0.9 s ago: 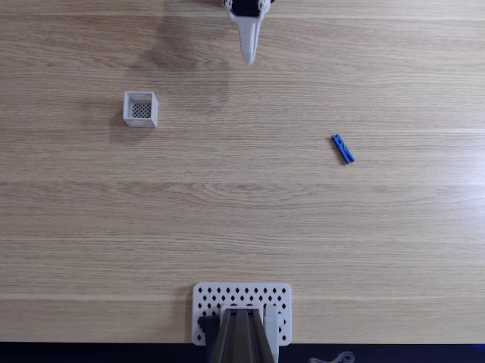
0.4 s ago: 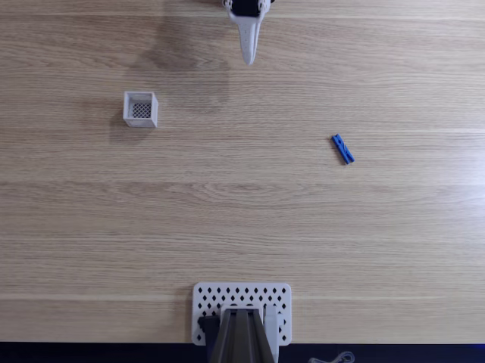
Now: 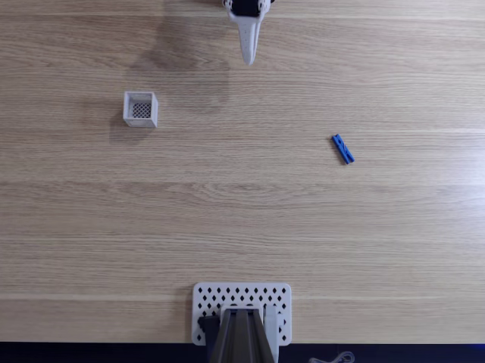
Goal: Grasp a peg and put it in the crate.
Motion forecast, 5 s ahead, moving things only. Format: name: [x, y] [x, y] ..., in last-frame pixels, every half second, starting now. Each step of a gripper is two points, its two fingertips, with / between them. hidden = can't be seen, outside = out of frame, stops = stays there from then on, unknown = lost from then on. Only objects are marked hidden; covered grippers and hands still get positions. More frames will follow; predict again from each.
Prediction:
blue clothes peg: [343, 149] [343, 149] [343, 149] [343, 149] [343, 149] [343, 149] [343, 149] [341, 150] [336, 154] [317, 159] [243, 146]
gripper: [251, 61]/[251, 61] [249, 74]/[249, 74] [274, 111]/[274, 111] [321, 102]/[321, 102] [332, 121]/[342, 115] [334, 143]/[355, 132] [322, 152]/[344, 143] [321, 151]/[342, 142] [324, 144]/[327, 143] [315, 148]/[318, 147] [241, 137]/[245, 138]

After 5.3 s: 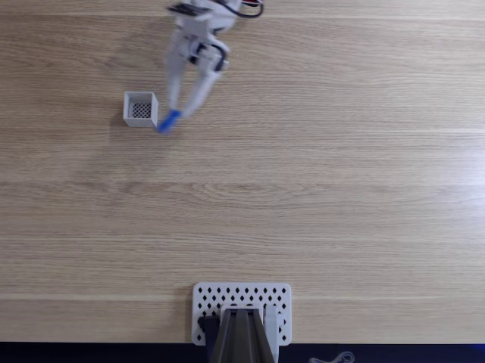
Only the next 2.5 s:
blue clothes peg: [169, 121] [161, 116] [152, 111] [144, 106] stops
gripper: [180, 112]/[183, 113] [130, 86]/[132, 88] [141, 96]/[144, 97] [141, 97]/[152, 104] [152, 102]/[152, 102] [231, 99]/[231, 99]

